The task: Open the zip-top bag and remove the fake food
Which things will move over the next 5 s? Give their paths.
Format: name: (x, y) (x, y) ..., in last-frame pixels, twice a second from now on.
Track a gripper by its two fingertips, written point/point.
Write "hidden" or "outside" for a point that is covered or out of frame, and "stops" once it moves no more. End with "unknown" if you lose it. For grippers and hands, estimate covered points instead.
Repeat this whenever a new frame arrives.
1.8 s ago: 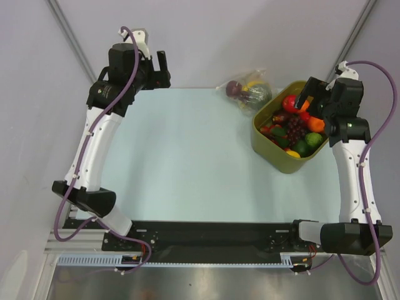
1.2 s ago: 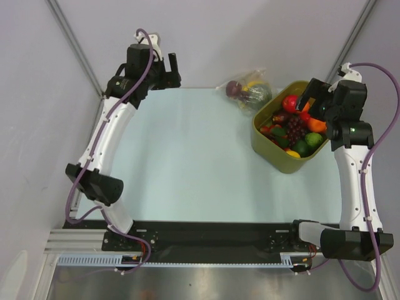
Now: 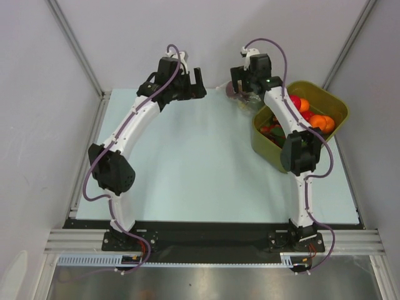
clear zip-top bag: (248, 92) (248, 92) (248, 93) (232, 104) (215, 115) (207, 126) (204, 132) (202, 135) (202, 138) (200, 136) (194, 144)
dark red fake apple: (234, 89) (234, 89) (233, 91) (217, 98) (200, 104) (191, 113) (188, 118) (188, 121) (193, 121) (202, 122) (203, 130)
yellow fake bananas: hidden hidden hidden hidden (204, 123) (200, 129) (196, 134) (194, 138) (194, 139) (189, 138) (184, 144)
green fake melon: (258, 96) (258, 96) (258, 98) (241, 110) (223, 123) (213, 134) (209, 141) (206, 145) (204, 149) (199, 149) (192, 157)
small dark purple fake fruit: (244, 97) hidden hidden hidden (207, 111) (203, 119) (198, 126) (195, 130) (197, 133) (202, 139) (199, 149)
robot's left gripper: (185, 94)/(205, 92) (176, 97)/(196, 95) (171, 100)/(191, 97) (164, 101)/(184, 98) (157, 113)/(176, 109) (160, 118)/(177, 113) (165, 122)/(180, 115) (172, 121)/(181, 117) (183, 116)/(183, 116) (194, 115)/(194, 115) (196, 121)/(196, 121)
robot's right gripper: (235, 88)/(254, 83) (241, 104)/(258, 98) (251, 100)/(255, 98) (243, 97)/(243, 97) (221, 107)/(221, 107) (207, 129)/(207, 129) (202, 132)/(202, 132) (197, 138)/(197, 138) (198, 140)/(198, 140) (217, 112)/(230, 109) (208, 116)/(215, 110)

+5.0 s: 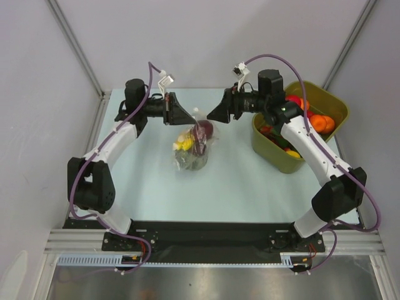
clear zip-top bag: (194, 144) (197, 149) (199, 154) (204, 153) (207, 153) stops
dark red fake apple: (203, 130) (206, 136) (208, 142) (207, 145) (205, 146) (205, 147) (206, 149) stops
yellow fake bananas: (184, 144) (186, 148) (189, 153) (202, 150) (208, 150) stops
green fake melon: (192, 157) (193, 163) (195, 168) (204, 163) stops
small dark purple fake fruit: (199, 149) (199, 154) (199, 160) (196, 159) (194, 159) (191, 158) (192, 159) stops
robot's left gripper: (196, 121)/(196, 121) (200, 129)/(200, 129) (202, 130)/(202, 130) (199, 120)/(201, 125) (198, 129)/(202, 135) (205, 135)/(205, 135) (207, 138)/(207, 138) (207, 138)/(207, 138) (207, 138)/(207, 138) (208, 136)/(208, 136) (210, 136)/(210, 136)
robot's right gripper: (208, 116)/(215, 110) (208, 121)/(212, 115) (204, 126)/(204, 126) (205, 133)/(205, 133) (204, 131)/(204, 131) (205, 132)/(206, 131) (205, 123)/(207, 121) (201, 130)/(202, 128) (202, 130)/(202, 129) (204, 129)/(205, 128) (209, 131)/(209, 130)

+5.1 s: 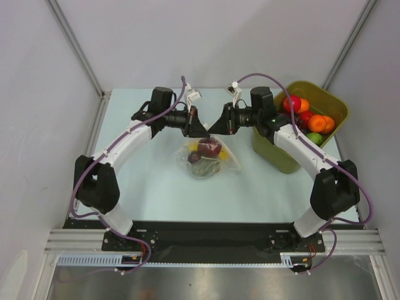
clear zip-top bag: (208, 155) (206, 154) (205, 153) (204, 150) (202, 149) (197, 147) (192, 144) (196, 146) (200, 147) stops
dark red fake apple: (209, 148) (207, 146) (205, 143) (201, 140) (196, 137) (190, 135) (185, 133) (191, 135) (196, 138) stops
green fake melon: (204, 164) (203, 163) (201, 161) (199, 161) (199, 161) (193, 159) (189, 158) (193, 159) (198, 160) stops
small dark purple fake fruit: (194, 157) (192, 154) (190, 151) (187, 149) (183, 149) (178, 147) (173, 146) (177, 150) (181, 154) stops
robot's left gripper: (210, 135)/(210, 135) (207, 133)/(207, 133) (204, 131)/(204, 131) (198, 127)/(198, 127) (187, 123)/(187, 123) (178, 120)/(178, 120) (178, 120)/(178, 120) (187, 125)/(187, 125) (189, 126)/(189, 126) stops
robot's right gripper: (209, 131)/(210, 130) (212, 133)/(212, 133) (212, 134)/(213, 134) (213, 136)/(214, 135) (215, 140)/(216, 140) (218, 145)/(219, 145) (223, 151)/(223, 151) (223, 142)/(230, 139) (224, 132)/(234, 130) (222, 128)/(231, 126) (213, 136)/(220, 133)

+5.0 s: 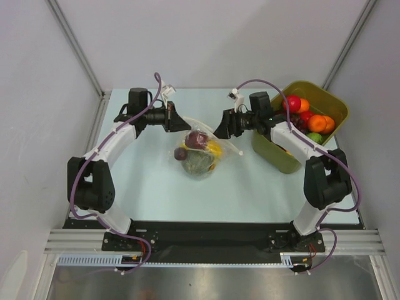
clear zip-top bag: (201, 148) (201, 148) (215, 140) (215, 141) (216, 140) (218, 138) (215, 142) (216, 144) (214, 142) (212, 141) (209, 139)
dark red fake apple: (196, 140) (193, 139) (203, 136) (202, 137) (203, 136) (206, 131) (206, 130) (208, 131) (209, 129) stops
yellow fake bananas: (209, 149) (211, 153) (227, 143) (226, 143) (227, 142) (227, 141) (221, 147) (220, 149) (221, 148) (220, 150) (217, 150)
green fake melon: (198, 161) (194, 161) (216, 146) (216, 146) (217, 146) (217, 146) (210, 149) (211, 151) (208, 149) (205, 148) (201, 146)
small dark purple fake fruit: (181, 154) (179, 148) hidden hidden hidden hidden hidden hidden hidden (197, 134) (192, 132)
robot's left gripper: (191, 127)/(191, 127) (189, 122)/(193, 125) (182, 111)/(190, 113) (181, 133)/(190, 133) (190, 139)/(191, 139) (196, 130)/(196, 130) (200, 125)/(200, 125) stops
robot's right gripper: (212, 136)/(219, 134) (211, 137)/(211, 137) (216, 128)/(216, 128) (215, 128)/(215, 128) (216, 128)/(216, 128) (217, 124)/(234, 122) (209, 107)/(225, 103) (206, 132)/(220, 131) (204, 137)/(220, 134) (198, 137)/(213, 132) (197, 134)/(209, 129)

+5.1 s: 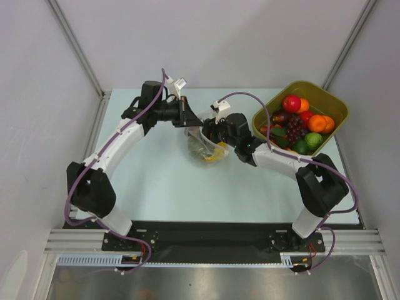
clear zip-top bag: (208, 139) (207, 140) (207, 142) (207, 140) (212, 134) (217, 133) (221, 143) (224, 148) (224, 146) (223, 144) (222, 143)
dark red fake apple: (207, 127) (208, 128) (209, 128) (208, 127) (209, 121) (210, 121) (214, 127) stops
yellow fake bananas: (216, 149) (214, 150) (212, 152) (214, 151) (223, 144) (230, 143) (231, 151) (234, 155) (236, 150) (236, 148) (234, 147)
green fake melon: (201, 146) (200, 145) (200, 146) (200, 145) (207, 139) (212, 139) (216, 149) (219, 154) stops
small dark purple fake fruit: (191, 131) hidden hidden hidden hidden hidden hidden hidden (208, 141) (206, 141) (204, 142)
robot's left gripper: (203, 124)/(203, 124) (203, 125)/(203, 125) (203, 126)/(203, 126) (203, 126)/(203, 126) (195, 127)/(195, 127) (194, 129)/(194, 129) (198, 130)/(198, 130) (206, 134)/(206, 134) (207, 133)/(207, 133) stops
robot's right gripper: (198, 133)/(207, 129) (207, 130)/(210, 129) (201, 141)/(212, 137) (202, 143)/(202, 143) (207, 134)/(207, 134) (212, 134)/(212, 134) (212, 147)/(212, 147) (206, 140)/(219, 139) (219, 125)/(234, 126) (217, 127)/(230, 127) (210, 128)/(223, 126)

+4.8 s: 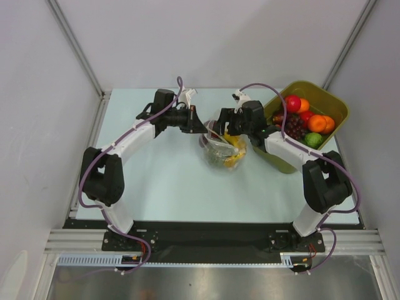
dark red fake apple: (214, 129) (214, 130) (214, 131) (214, 131) (215, 129) (221, 123) (234, 118) (274, 117) (307, 118) (310, 136) hidden
robot's right gripper: (213, 128)/(227, 127) (211, 126)/(217, 125) (213, 126)/(216, 126) (213, 125)/(215, 125) (215, 124)/(215, 124) (221, 116)/(221, 116) (234, 114)/(234, 114) (279, 110)/(279, 110) (317, 116)/(317, 116) (315, 109)/(326, 115) (279, 100)/(291, 102)

